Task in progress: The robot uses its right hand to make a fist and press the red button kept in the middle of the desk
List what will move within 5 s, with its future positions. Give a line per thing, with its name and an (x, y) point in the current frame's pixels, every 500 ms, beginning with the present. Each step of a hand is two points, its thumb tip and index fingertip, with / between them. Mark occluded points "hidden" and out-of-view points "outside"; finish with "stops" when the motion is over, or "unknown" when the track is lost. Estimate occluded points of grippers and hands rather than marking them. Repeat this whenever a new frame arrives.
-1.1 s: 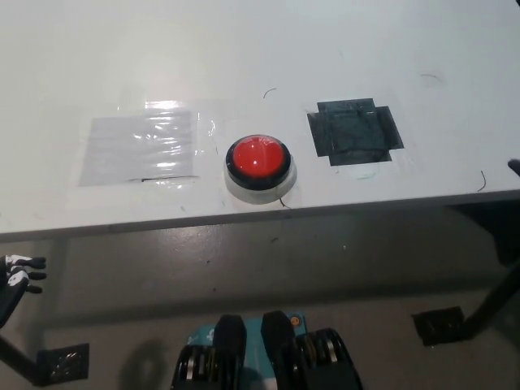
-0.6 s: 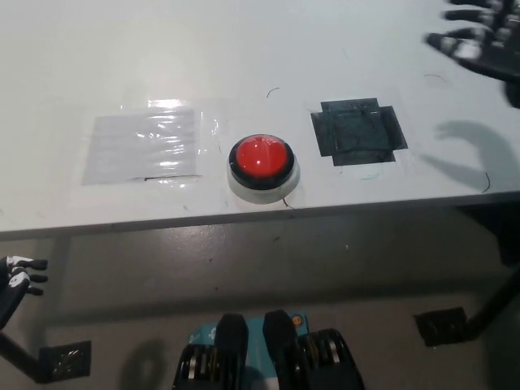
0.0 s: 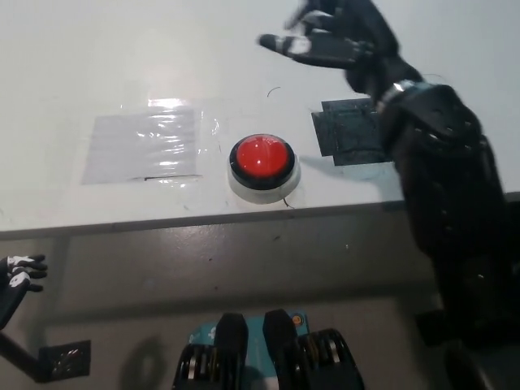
left robot hand: (42, 288)/(46, 267) (45, 289)/(49, 267) (47, 285)/(51, 260) (49, 275)/(54, 248) (49, 265)/(55, 236) (48, 264)/(54, 236) (47, 271)/(53, 242) (46, 270)/(52, 243) (46, 272)/(50, 245) stops
right robot hand: (260, 40)/(289, 0) (174, 72)/(196, 37) (179, 118)/(202, 93) (204, 142)/(228, 121) (209, 142)/(231, 118) (210, 123)/(232, 97) (231, 40)/(255, 12) (319, 27)/(344, 4) (410, 74)/(442, 42) (480, 154)/(511, 134) (504, 191)/(518, 172)

